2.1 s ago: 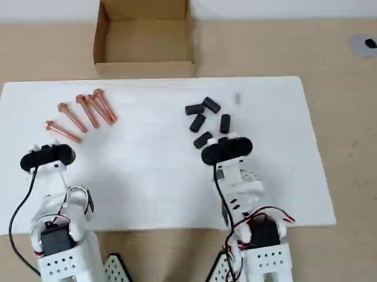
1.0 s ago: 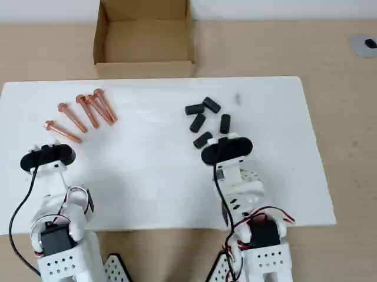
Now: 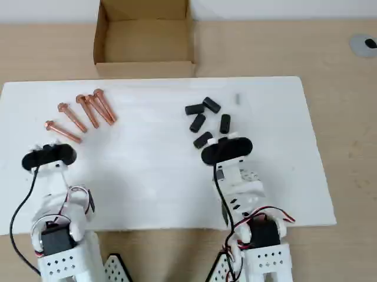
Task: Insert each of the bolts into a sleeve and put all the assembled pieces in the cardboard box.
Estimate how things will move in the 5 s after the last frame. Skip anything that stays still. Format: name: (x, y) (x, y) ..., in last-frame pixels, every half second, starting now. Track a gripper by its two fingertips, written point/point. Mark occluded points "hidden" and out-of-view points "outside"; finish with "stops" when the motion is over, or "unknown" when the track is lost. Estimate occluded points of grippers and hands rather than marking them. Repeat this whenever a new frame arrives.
left gripper: (66, 191)/(71, 190) (69, 190)/(74, 189) (70, 190)/(75, 189) (59, 188)/(67, 185) (42, 164)/(54, 157) (40, 146)/(52, 137) (47, 143)/(57, 135) (44, 134)/(54, 126) (42, 128)/(57, 120) (44, 129)/(58, 116) (51, 136)/(62, 127)
right gripper: (226, 171)/(232, 169) (226, 171)/(232, 169) (226, 171)/(232, 169) (226, 171)/(232, 169) (225, 167)/(232, 165) (223, 148)/(232, 145) (219, 122)/(232, 116) (216, 126)/(230, 114) (216, 129)/(229, 116) (216, 129)/(229, 116) (213, 126)/(227, 114)

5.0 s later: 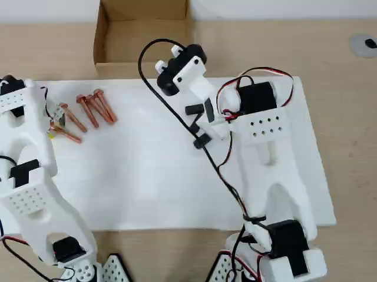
copper bolt: (65, 132) (65, 132) (50, 125) (50, 152) (51, 154) (53, 156) (54, 157) (54, 157) (54, 159) (55, 161) (56, 163)
left gripper: (51, 136)/(62, 127) (54, 133)/(61, 127) (39, 120)/(45, 115) (45, 142)/(52, 140) (46, 145)/(54, 143) (48, 147)/(55, 146) (49, 150)/(57, 149) (49, 150)/(57, 149) (50, 151)/(57, 150) (51, 154)/(58, 152) (52, 156)/(59, 154)
right gripper: (213, 126)/(227, 114) (220, 122)/(234, 112) (228, 120)/(244, 115) (223, 124)/(240, 123) (215, 130)/(232, 132) (206, 137)/(223, 140) (199, 141)/(215, 146) (195, 136)/(211, 142) (193, 135)/(208, 140) (192, 136)/(206, 141) (191, 137)/(203, 143)

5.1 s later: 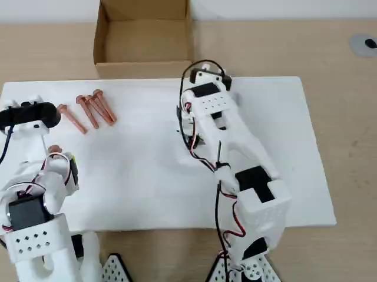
copper bolt: (57, 163) (54, 161) (42, 145) (36, 123) (62, 123) (88, 123) (104, 119) (105, 108) (121, 90) (121, 100) (126, 101)
black sleeve: (197, 140) (203, 109) hidden (190, 78) (169, 97) (148, 116) (134, 124) (132, 117) stops
left gripper: (52, 156)/(59, 155) (49, 153)/(57, 151) (32, 134)/(41, 130) (20, 109)/(32, 103) (46, 112)/(60, 107) (73, 116)/(88, 111) (88, 113)/(106, 110) (86, 100)/(109, 100) (105, 82)/(124, 80) (105, 92)/(123, 89) (114, 93)/(127, 93)
right gripper: (191, 137)/(203, 143) (195, 105)/(207, 108) (189, 92)/(202, 88) (184, 83)/(198, 74) (162, 102)/(176, 92) (141, 121)/(154, 111) (127, 129)/(140, 119) (124, 120)/(138, 110) stops

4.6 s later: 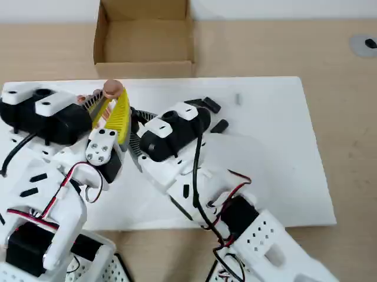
copper bolt: (121, 100) (127, 102) (130, 113) (136, 107) (145, 75) (154, 42) (166, 39) (170, 41) (174, 41) (174, 41) (178, 42)
copper bolt: hidden hidden hidden (72, 119) (72, 119) (72, 119) (72, 119) (72, 119) (73, 118) (78, 115) (79, 116)
left gripper: (106, 91)/(124, 89) (116, 93)/(128, 93) (97, 92)/(122, 94) (75, 92)/(107, 92) (52, 94)/(75, 89) (28, 95)/(44, 85) (43, 104)/(59, 90) (57, 116)/(74, 103) (62, 112)/(75, 100) (70, 108)/(88, 107) (71, 111)/(86, 107)
right gripper: (124, 122)/(137, 112) (125, 120)/(138, 110) (124, 122)/(137, 112) (128, 110)/(141, 101) (139, 80)/(151, 72) (150, 49)/(161, 44) (162, 46)/(173, 42) (166, 47)/(177, 43) (167, 45)/(183, 38) (167, 45)/(183, 38) (170, 37)/(187, 30)

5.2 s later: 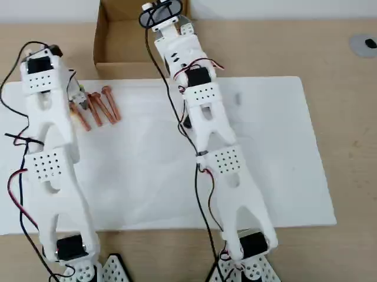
copper bolt: (80, 116) (76, 115) (64, 116) (65, 127) (64, 134) (56, 124) (52, 126) stops
left gripper: (71, 112)/(85, 107) (70, 111)/(78, 108) (58, 109)/(65, 107) (59, 118)/(67, 117) (59, 124)/(67, 123) (50, 117)/(60, 115) (47, 118)/(58, 116) (47, 118)/(58, 116) (47, 118)/(58, 116) (47, 118)/(58, 116) (45, 115)/(56, 113)
right gripper: (171, 34)/(188, 27) (181, 30)/(199, 25) (183, 30)/(201, 26) (189, 59)/(207, 57) (192, 88)/(210, 87) (182, 115)/(200, 113) (182, 119)/(199, 119) (182, 119)/(200, 118) (183, 118)/(200, 118) (184, 120)/(197, 119) (180, 113)/(192, 112)

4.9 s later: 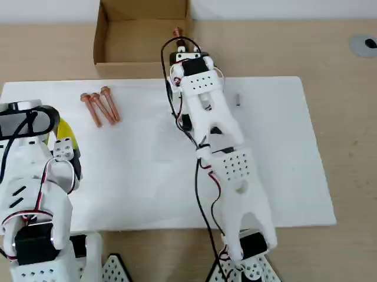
copper bolt: (52, 126) (48, 113) (52, 111) (57, 110) (61, 108) (78, 118) (85, 135) (80, 136) (80, 117) (85, 119) (85, 121)
black sleeve: (187, 122) hidden hidden hidden (157, 121) (134, 130) (118, 135) (118, 134) (116, 137) (107, 147) (107, 147)
left gripper: (47, 118)/(58, 116) (38, 102)/(50, 99) (42, 99)/(54, 96) (46, 97)/(59, 92) (51, 94)/(63, 89) (65, 111)/(80, 105) (69, 131)/(87, 124) (63, 133)/(82, 125) (64, 115)/(81, 106) (71, 116)/(86, 108) (70, 118)/(87, 111)
right gripper: (181, 121)/(193, 119) (176, 82)/(188, 81) (166, 96)/(180, 93) (157, 111)/(172, 105) (148, 126)/(164, 117) (127, 135)/(141, 125) (111, 138)/(124, 127) (110, 138)/(124, 127) (108, 140)/(123, 130) (100, 150)/(113, 139) (100, 150)/(113, 139)

